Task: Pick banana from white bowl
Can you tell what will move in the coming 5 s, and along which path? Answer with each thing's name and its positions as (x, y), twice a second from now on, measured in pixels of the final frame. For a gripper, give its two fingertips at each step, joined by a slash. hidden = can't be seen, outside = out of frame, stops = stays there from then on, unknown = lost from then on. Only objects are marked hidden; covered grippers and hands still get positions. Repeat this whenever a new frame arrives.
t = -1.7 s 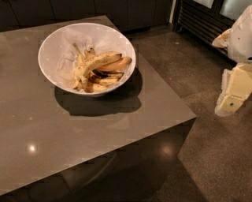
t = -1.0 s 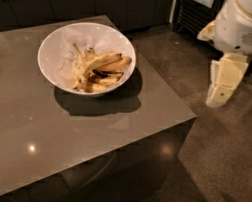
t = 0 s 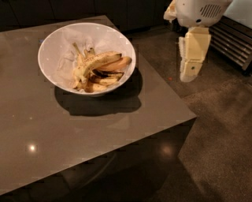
robot gripper: (187, 80)/(165, 17) (171, 68)/(153, 11) (158, 62)/(141, 7) (146, 58)/(129, 6) (139, 63)/(122, 15) (135, 67)/(121, 21) (132, 69)/(120, 25) (128, 71)/(118, 29) (124, 69)/(117, 32) (121, 66)/(113, 33) (118, 64)/(109, 33)

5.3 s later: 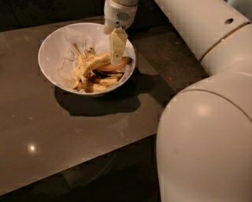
brown-speckled yellow banana: (96, 62) (96, 62) (96, 62) (96, 62) (96, 62) (97, 61) (98, 61) (100, 59) (101, 59) (103, 59) (106, 64)
robot gripper: (115, 63)/(106, 32) (113, 65)/(105, 38) (110, 67)/(104, 44) (109, 70)/(103, 47) (108, 68)/(104, 50) (108, 64)/(105, 52) (110, 64)/(107, 50) (114, 62)/(111, 46) (117, 62)/(114, 44) (120, 62)/(117, 43) (124, 67)/(122, 47)

